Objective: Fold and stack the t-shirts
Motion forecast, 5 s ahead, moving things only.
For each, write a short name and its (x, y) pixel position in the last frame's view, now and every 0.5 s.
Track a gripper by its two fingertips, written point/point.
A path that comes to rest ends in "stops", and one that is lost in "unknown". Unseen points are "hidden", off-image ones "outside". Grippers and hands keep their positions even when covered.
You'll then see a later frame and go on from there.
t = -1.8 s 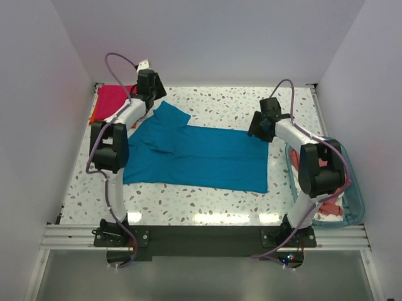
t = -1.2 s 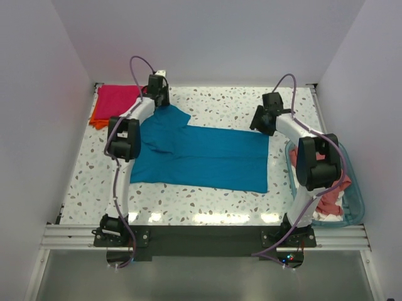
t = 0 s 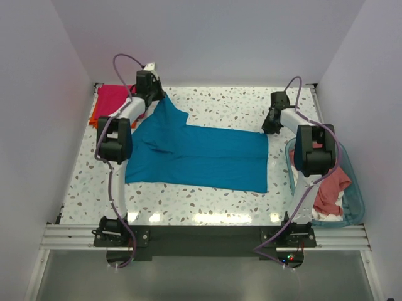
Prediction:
teal t-shirt: (192, 154) (192, 153) (191, 153) (191, 155) (192, 160) (192, 165) stops
robot's left gripper: (164, 93)/(164, 93) (163, 91)/(163, 91) (157, 89)/(157, 89) (146, 104)/(146, 104) (135, 134)/(135, 134) (133, 156)/(137, 153) (140, 147)/(147, 143) (153, 148)/(161, 144) (161, 135)/(163, 134) (163, 144)/(164, 144) (166, 147)/(166, 147)
robot's right gripper: (266, 132)/(266, 132) (267, 133)/(267, 133) (271, 129)/(271, 129) (274, 136)/(274, 136) (273, 152)/(273, 152) (269, 166)/(272, 168) (249, 151)/(255, 153) (229, 157)/(235, 158) stops

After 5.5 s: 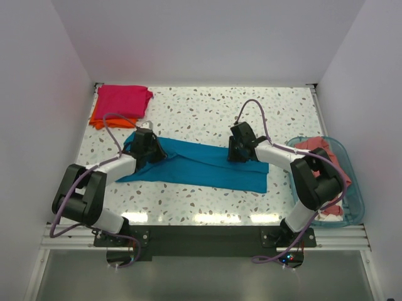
robot's left gripper: (166, 155)/(166, 155) (170, 156)/(170, 156) (154, 139)/(159, 137) (161, 148)/(161, 148) (166, 161)/(166, 161) (164, 168)/(164, 168) (153, 150)/(154, 149) (159, 164)/(159, 164) (159, 162)/(161, 162) (152, 159)/(153, 158) (159, 141)/(160, 141)
robot's right gripper: (228, 159)/(233, 160) (228, 160)/(233, 160) (229, 161)/(233, 162) (229, 161)/(234, 162) (229, 162)/(234, 162) (229, 162)/(234, 162) (229, 162)/(234, 162) (229, 162)/(234, 162) (229, 162)/(234, 163) (233, 156)/(239, 156) (238, 165)/(245, 164)

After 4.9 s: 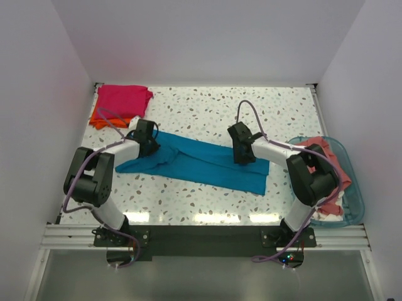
teal t-shirt: (193, 162) (189, 151) (188, 146) (188, 146) (188, 146) (188, 146) (188, 146) (188, 148) (189, 154) (187, 140) (186, 131)
robot's left gripper: (154, 149)/(155, 149) (186, 109)/(195, 107) (188, 98)/(201, 96) (169, 121)/(180, 117) (159, 179)/(169, 176) (167, 197)/(176, 195) (168, 198)/(177, 197) (175, 201)/(175, 201) (175, 207)/(175, 207) (173, 173)/(173, 173) (167, 138)/(167, 138)
robot's right gripper: (239, 162)/(246, 162) (210, 184)/(217, 184) (186, 164)/(201, 163) (213, 182)/(225, 181) (214, 193)/(223, 193) (212, 200)/(221, 199) (208, 198)/(219, 195) (214, 201)/(216, 200) (219, 208)/(219, 208) (210, 171)/(210, 171) (206, 140)/(206, 140)

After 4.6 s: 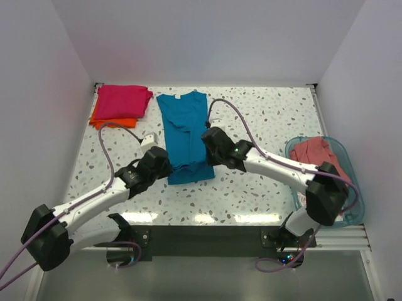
teal t-shirt: (187, 137) (186, 130) (186, 130) (186, 130) (186, 130) (187, 132) (191, 148) (198, 156) (198, 156) (198, 159) (199, 163)
robot's left gripper: (170, 166)/(170, 166) (168, 133)/(168, 133) (157, 132)/(169, 126) (178, 141)/(178, 141) (171, 127)/(171, 127) (170, 129)/(170, 129) (168, 148)/(168, 148) (164, 148)/(173, 145) (166, 192)/(175, 190) (174, 194)/(179, 193) (180, 204)/(180, 204)
robot's right gripper: (209, 159)/(209, 159) (206, 135)/(206, 135) (203, 125)/(216, 125) (203, 143)/(209, 143) (197, 132)/(203, 131) (203, 132)/(210, 132) (210, 154)/(217, 154) (220, 163)/(232, 164) (222, 197)/(232, 199) (215, 196)/(221, 197) (221, 204)/(221, 204)

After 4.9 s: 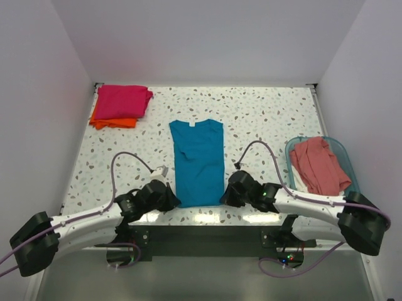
teal t-shirt: (199, 163) (202, 159) (202, 149) (199, 139) (199, 137) (199, 136) (194, 134) (171, 115) (156, 102) (143, 95) (137, 88)
robot's left gripper: (180, 202)/(180, 202) (188, 181)/(188, 181) (178, 139)/(178, 139) (168, 123)/(181, 117) (164, 139)/(179, 133) (172, 139)/(186, 135) (180, 132)/(181, 132) (157, 103)/(158, 103) (148, 89)/(148, 89) (138, 82)/(138, 82) (134, 74)/(134, 74)
robot's right gripper: (221, 201)/(221, 201) (226, 184)/(226, 184) (223, 133)/(223, 133) (210, 111)/(224, 112) (220, 134)/(233, 134) (215, 139)/(229, 140) (213, 139)/(226, 139) (213, 126)/(227, 127) (210, 115)/(224, 116) (207, 115)/(222, 116) (204, 110)/(218, 111)

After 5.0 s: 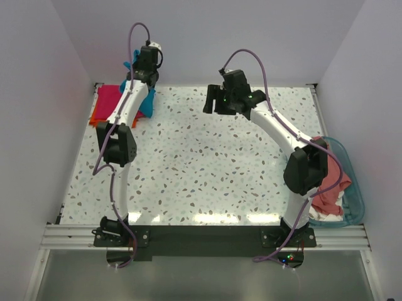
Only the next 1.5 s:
teal t-shirt: (138, 87) (131, 95) (127, 99) (127, 99)
robot's left gripper: (134, 74)/(135, 74) (102, 77)/(117, 79) (101, 81)/(122, 76) (133, 96)/(154, 92)
robot's right gripper: (204, 111)/(219, 111) (201, 116)/(216, 116) (206, 121)/(221, 121) (217, 130)/(233, 129)

